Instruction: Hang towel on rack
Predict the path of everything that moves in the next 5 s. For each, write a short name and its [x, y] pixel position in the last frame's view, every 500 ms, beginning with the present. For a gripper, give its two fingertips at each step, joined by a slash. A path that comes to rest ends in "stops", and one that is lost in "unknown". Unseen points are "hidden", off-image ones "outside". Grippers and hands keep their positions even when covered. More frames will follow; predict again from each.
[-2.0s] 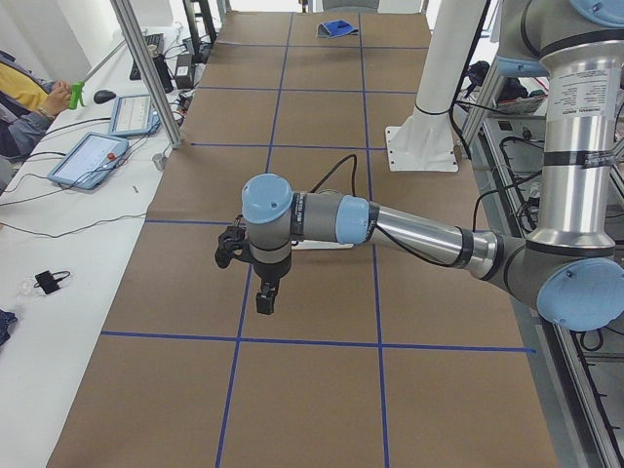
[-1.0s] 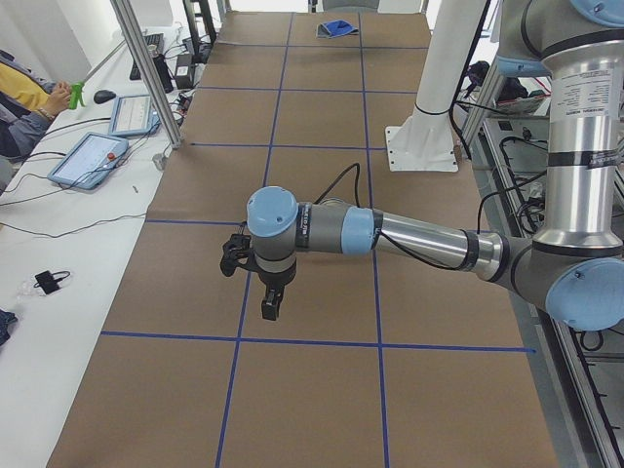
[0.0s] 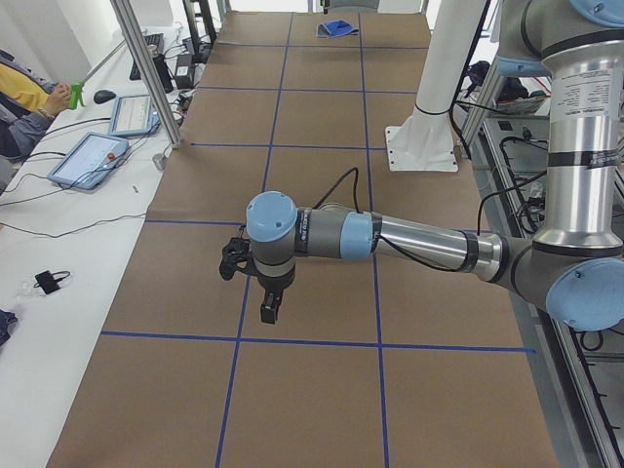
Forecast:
blue towel: [336, 28] [336, 28] [336, 28] [336, 28] [336, 28] [336, 28] [336, 28] [334, 28] [322, 28] [301, 31] [287, 48]
robot's left gripper: [273, 317]/[283, 283] [273, 316]/[283, 281] [274, 316]/[284, 281] [274, 319]/[283, 284] [271, 328]/[281, 293] [270, 329]/[280, 294] [269, 327]/[280, 292] [268, 326]/[278, 291] [260, 312]/[266, 277] [242, 238]/[239, 207] [252, 168]/[239, 143]
robot's right gripper: [327, 16]/[323, 9] [334, 22]/[327, 14] [337, 31]/[328, 24] [336, 33]/[328, 27] [341, 32]/[332, 27] [342, 30]/[334, 25] [340, 29]/[335, 27] [334, 25]/[334, 25] [321, 13]/[321, 13] [301, 16]/[301, 16] [281, 40]/[281, 40]

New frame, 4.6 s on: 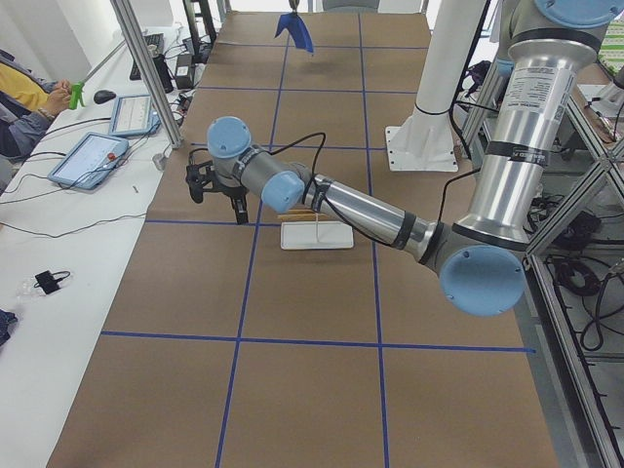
blue towel: [296, 31] [285, 53] [276, 69] [271, 74] [270, 77] [271, 78] [272, 80] [272, 83] [272, 87] [284, 110] [296, 134]
robot's left gripper: [241, 220]/[236, 191] [255, 158]/[241, 134] [272, 125]/[252, 107] [280, 112]/[260, 96] [283, 110]/[263, 94] [286, 113]/[267, 96] [289, 111]/[270, 95] [284, 108]/[274, 99] [279, 103]/[279, 103] [275, 117]/[275, 117] [277, 126]/[277, 125]
robot's right gripper: [296, 20]/[296, 19] [280, 45]/[280, 44] [279, 60]/[279, 60] [275, 65]/[276, 65] [274, 66]/[275, 66] [276, 67]/[276, 67] [279, 69]/[279, 69] [281, 69]/[281, 69] [277, 68]/[281, 68] [270, 65]/[283, 63] [268, 63]/[281, 60]

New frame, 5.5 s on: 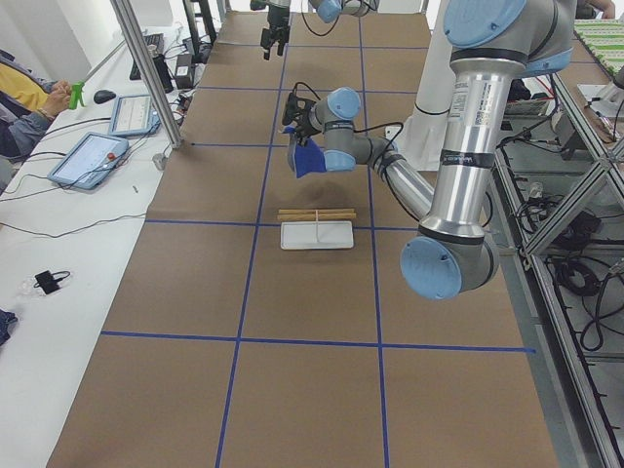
blue towel: [307, 156] [314, 183] [320, 202] [323, 205] [327, 207] [327, 210] [323, 215] [320, 220] [319, 222] stops
robot's left gripper: [293, 133]/[293, 132] [311, 166]/[311, 165] [311, 194]/[311, 193] [307, 208]/[307, 208] [304, 221]/[306, 212] [302, 236]/[307, 208] [288, 253]/[292, 221] [267, 254]/[270, 221] [242, 280]/[252, 249] [221, 305]/[235, 276] [226, 294]/[237, 264]
robot's right gripper: [267, 61]/[279, 58] [267, 62]/[280, 58] [268, 62]/[280, 57] [268, 62]/[280, 58] [268, 62]/[280, 58] [267, 61]/[279, 57] [267, 60]/[279, 56] [266, 53]/[277, 49] [275, 39]/[281, 32] [287, 25]/[288, 16] [306, 20]/[305, 11]

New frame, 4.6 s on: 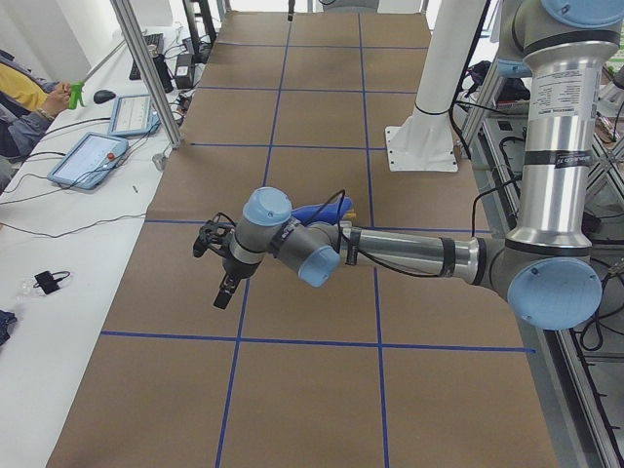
robot's left gripper: [218, 305]/[232, 276] [235, 291]/[245, 261] [270, 280]/[279, 249] [276, 290]/[286, 261] [279, 285]/[290, 257] [286, 284]/[296, 256] [286, 286]/[296, 259] [283, 290]/[294, 262] [281, 286]/[293, 258] [279, 283]/[291, 256] [278, 281]/[290, 254]
robot's right gripper: [291, 23]/[292, 13] [308, 20]/[307, 12] [313, 22]/[312, 13] [313, 22]/[311, 14] [314, 24]/[311, 16] [315, 21]/[311, 14] [315, 17]/[312, 10] stops

